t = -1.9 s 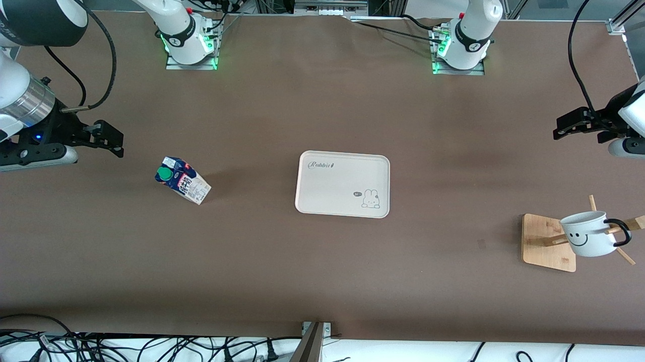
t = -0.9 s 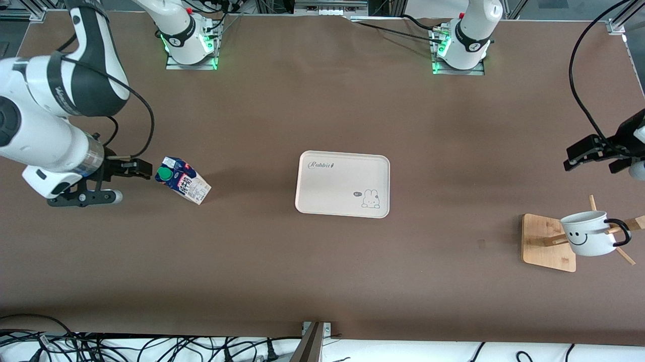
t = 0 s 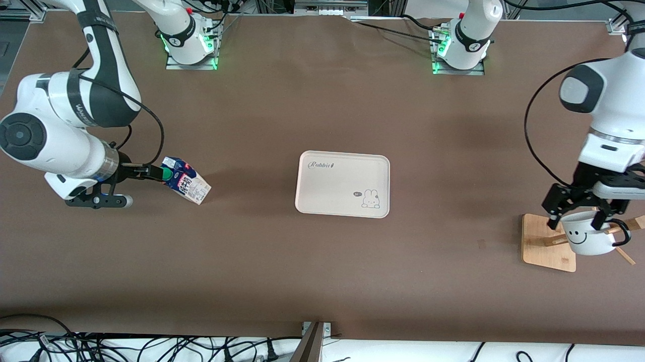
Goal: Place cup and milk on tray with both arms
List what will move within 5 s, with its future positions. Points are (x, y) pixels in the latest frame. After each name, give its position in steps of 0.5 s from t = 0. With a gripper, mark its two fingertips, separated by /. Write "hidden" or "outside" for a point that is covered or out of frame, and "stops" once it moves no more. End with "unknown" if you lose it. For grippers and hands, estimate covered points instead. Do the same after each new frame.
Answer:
blue and white milk carton: (183, 181) (183, 181) (183, 181) (184, 181) (184, 179) (188, 180) (249, 176) (317, 173) stops
robot's left gripper: (552, 228)/(592, 228) (553, 218)/(590, 217) (555, 209)/(592, 207) (560, 201)/(594, 198) (560, 206)/(591, 199) (548, 211)/(576, 204) (552, 222)/(580, 214) (557, 231)/(586, 223) (563, 236)/(593, 228) (572, 237)/(601, 228) (572, 238)/(600, 229)
robot's right gripper: (124, 176)/(158, 178) (137, 176)/(168, 181) (140, 176)/(170, 181) (146, 174)/(176, 180) (156, 171)/(180, 177) (168, 174)/(177, 176) (235, 164)/(246, 165) (311, 163)/(321, 163) (309, 167)/(319, 167) (307, 168)/(322, 169) (298, 170)/(329, 172)

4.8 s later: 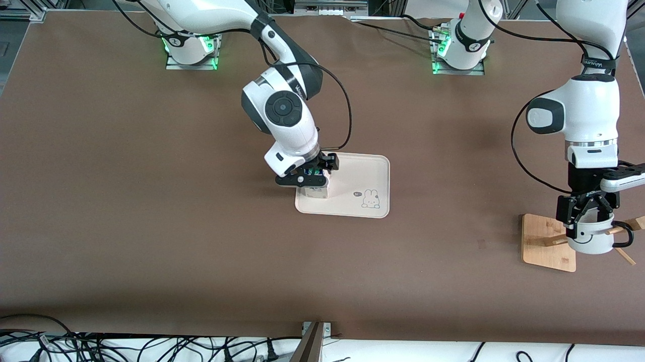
white smiley cup with black handle: (594, 233) (596, 235) (600, 238) (593, 238) (576, 238) (548, 237) (513, 231) (495, 222) (491, 206) (502, 184) (495, 162)
robot's left gripper: (573, 238)/(602, 229) (576, 240)/(593, 235) (578, 239)/(581, 238) (572, 240)/(575, 239) (550, 238)/(552, 238) (529, 235)/(531, 234) (491, 226)/(493, 227) (481, 217)/(483, 217) (469, 195)/(471, 196) (496, 167)/(498, 168) (477, 146)/(480, 147)
robot's right gripper: (301, 170)/(328, 171) (278, 177)/(310, 181) (192, 161)/(227, 167) (116, 134)/(152, 135) (83, 126)/(123, 124) (80, 127)/(121, 125) (76, 129)/(118, 127) stops

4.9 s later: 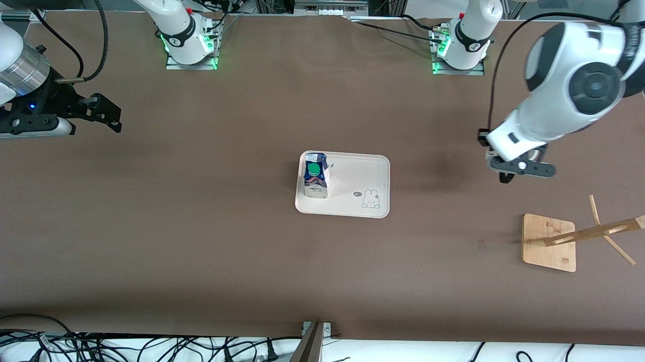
white smiley cup with black handle: (504, 164) (462, 154) hidden hidden hidden hidden hidden hidden hidden hidden hidden
robot's left gripper: (488, 147)/(491, 148) (436, 145)/(438, 146) (400, 165)/(402, 165) (383, 178)/(385, 178) (361, 183)/(363, 183) (357, 183)/(359, 183) (358, 183)/(360, 183) (356, 183)/(363, 184) (351, 179)/(376, 182) (403, 177)/(434, 176) (490, 173)/(527, 174)

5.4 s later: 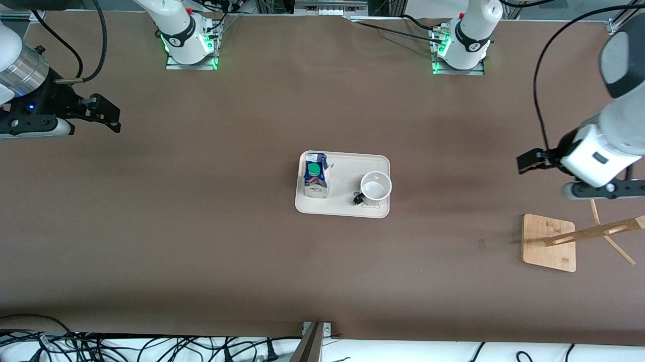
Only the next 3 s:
robot's left gripper: (521, 170)/(561, 168) (541, 161)/(580, 159) (537, 159)/(576, 161) (564, 149)/(604, 149) (569, 134)/(611, 134) (568, 134)/(610, 134) (558, 134)/(600, 135)

